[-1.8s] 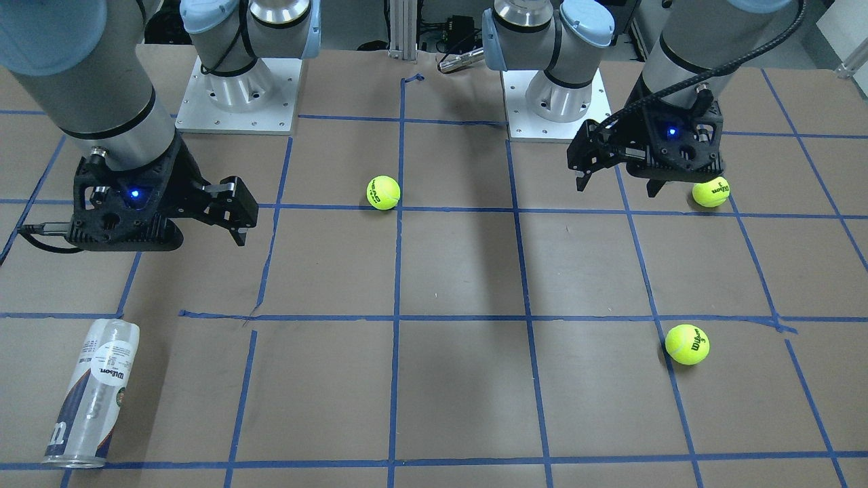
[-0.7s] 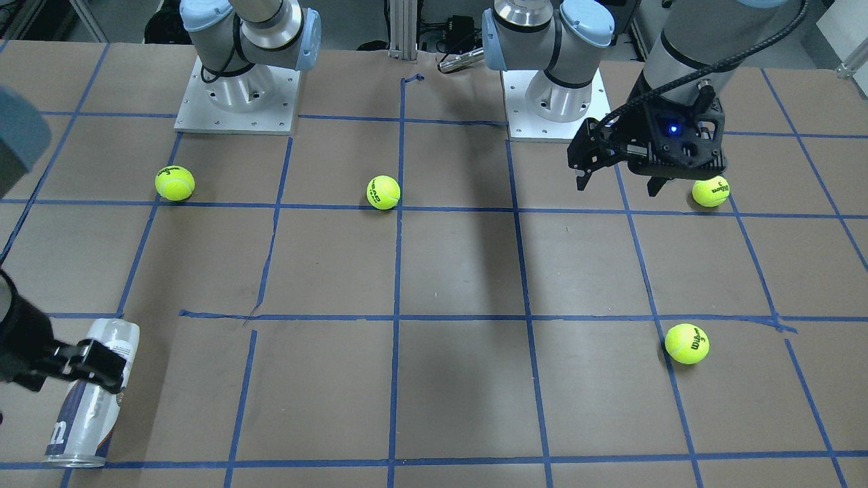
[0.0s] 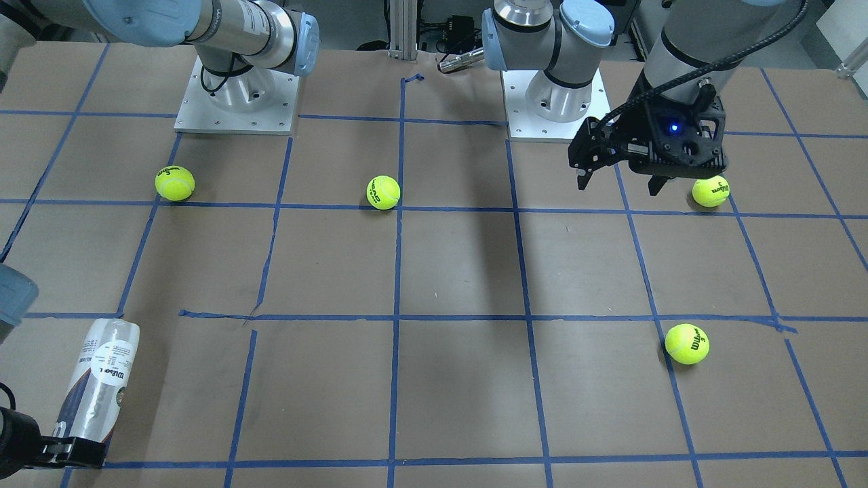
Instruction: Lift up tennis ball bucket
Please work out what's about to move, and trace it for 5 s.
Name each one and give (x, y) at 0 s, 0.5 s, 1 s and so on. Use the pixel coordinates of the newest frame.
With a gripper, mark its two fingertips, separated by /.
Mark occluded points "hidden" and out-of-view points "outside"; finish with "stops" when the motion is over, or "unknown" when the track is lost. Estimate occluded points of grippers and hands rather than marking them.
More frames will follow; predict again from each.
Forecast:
clear tennis ball can: (94, 392) (97, 391) (103, 390) (177, 379) (254, 369) (372, 375) (405, 367) (424, 361) stops
robot's left gripper: (647, 191)/(582, 187) (647, 192)/(582, 187) (647, 192)/(582, 187) (648, 192)/(583, 187) (648, 193)/(584, 188) (648, 194)/(583, 189) (647, 194)/(583, 189) (647, 194)/(583, 189) (646, 195)/(582, 189) (644, 194)/(580, 189) (632, 213)/(571, 206)
robot's right gripper: (96, 463)/(35, 462) (110, 460)/(51, 462) (112, 459)/(57, 462) (118, 459)/(62, 466) (304, 414)/(252, 447) (447, 361)/(436, 408) (471, 343)/(473, 386) (487, 335)/(486, 376) (485, 335)/(481, 384) (411, 339)/(383, 394) (284, 303)/(221, 344)

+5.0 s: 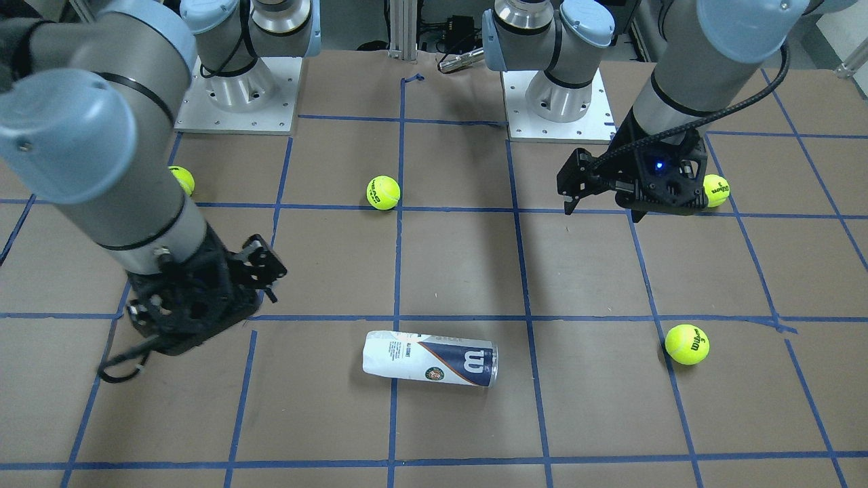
clear tennis ball can: (430, 358) (430, 358) (430, 358) (430, 358) (430, 358) (430, 358) (424, 358) (447, 370) (494, 391) (503, 390) (507, 386)
robot's left gripper: (630, 216)/(569, 210) (581, 291)/(526, 279) (548, 350)/(499, 337) (523, 374)/(479, 360) (506, 377)/(465, 364) (494, 374)/(456, 366) (467, 370)/(451, 367) (476, 383)/(470, 383) (516, 405)/(514, 406) (527, 408)/(523, 408) (501, 398)/(497, 398)
robot's right gripper: (276, 301)/(210, 340) (178, 266)/(97, 275) (175, 265)/(96, 271) (171, 268)/(91, 274) (169, 268)/(90, 273) (165, 256)/(84, 258) (201, 211)/(124, 204) (227, 205)/(151, 197) stops

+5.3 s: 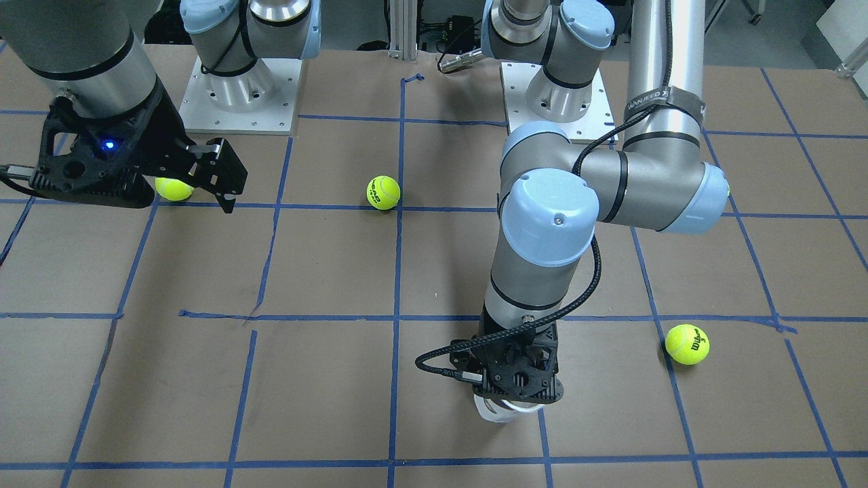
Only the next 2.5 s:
robot's left gripper: (492, 394)/(485, 393) (507, 375)/(461, 370) (547, 315)/(473, 308) (647, 275)/(575, 274) (654, 225)/(587, 226) (651, 193)/(585, 194)
robot's right gripper: (229, 208)/(155, 201) (228, 208)/(153, 203) (227, 209)/(152, 204) (217, 196)/(137, 199) (211, 178)/(128, 181) (210, 165)/(128, 167)

